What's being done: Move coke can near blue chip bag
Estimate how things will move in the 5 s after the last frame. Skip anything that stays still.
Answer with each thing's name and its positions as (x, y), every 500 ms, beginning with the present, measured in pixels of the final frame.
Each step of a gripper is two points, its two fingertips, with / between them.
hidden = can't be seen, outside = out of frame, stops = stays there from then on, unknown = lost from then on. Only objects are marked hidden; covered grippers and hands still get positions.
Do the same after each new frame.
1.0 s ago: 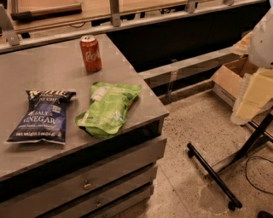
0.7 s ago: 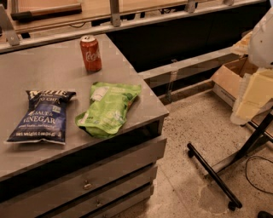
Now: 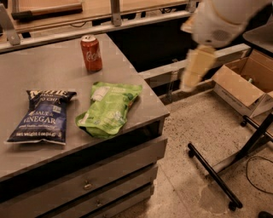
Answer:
red coke can: (91, 54) (91, 54) (91, 54) (91, 54) (91, 54) (91, 54) (91, 54) (91, 54) (90, 54) (91, 52) (84, 44)
robot gripper: (185, 89)/(182, 28) (165, 77)/(168, 20) (145, 65)/(153, 11) (127, 53)/(141, 7) (113, 43)/(132, 11) (102, 47)/(119, 16) (91, 51)/(106, 21) (82, 53)/(94, 28) (79, 54)/(87, 40) (81, 52)/(89, 37) (73, 44)/(80, 28)

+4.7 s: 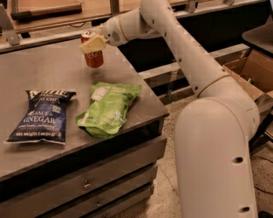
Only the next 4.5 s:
red coke can: (92, 49) (80, 42) (71, 41) (64, 43) (59, 53) (54, 67) (49, 76) (48, 81) stops
blue chip bag: (43, 118) (43, 118) (43, 118) (43, 118) (43, 118) (42, 118) (40, 122) (37, 127) stops
robot gripper: (82, 49)/(89, 34) (68, 42)/(76, 25) (59, 41)/(67, 24) (51, 43)/(60, 25) (46, 53)/(54, 35) (41, 68)/(48, 49) (35, 77)/(43, 58) (34, 83)/(42, 63) (35, 85)/(42, 65) (36, 89)/(41, 62)

